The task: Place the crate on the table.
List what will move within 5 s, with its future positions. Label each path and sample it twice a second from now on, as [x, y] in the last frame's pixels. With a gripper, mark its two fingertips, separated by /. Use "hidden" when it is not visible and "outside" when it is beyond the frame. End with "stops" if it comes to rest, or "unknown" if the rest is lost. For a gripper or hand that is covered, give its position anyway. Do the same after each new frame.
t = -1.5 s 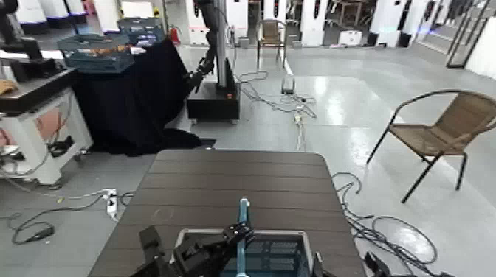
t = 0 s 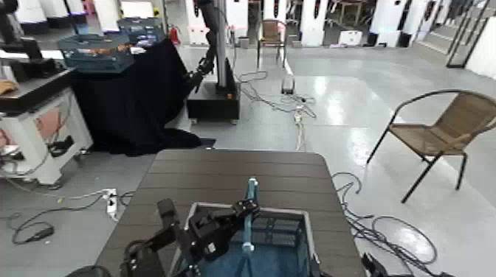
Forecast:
robot's left gripper: [255, 208]/[254, 206] [258, 196]/[258, 194] [258, 190]/[258, 187] [256, 187]/[256, 184] [251, 189]/[251, 187] [247, 196]/[246, 178] [226, 196]/[228, 170] [186, 168]/[205, 158] [149, 175]/[182, 172] [129, 203]/[172, 204] [129, 229]/[177, 235]

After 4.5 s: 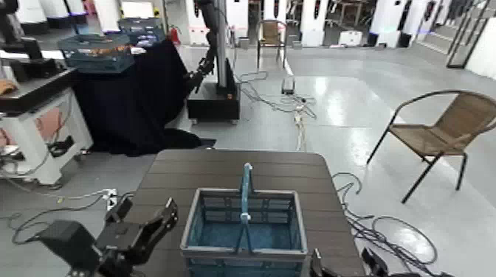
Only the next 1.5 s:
robot's left gripper: [129, 203]/[172, 204] [129, 229]/[177, 235] [129, 239]/[179, 246] [130, 240]/[179, 247]

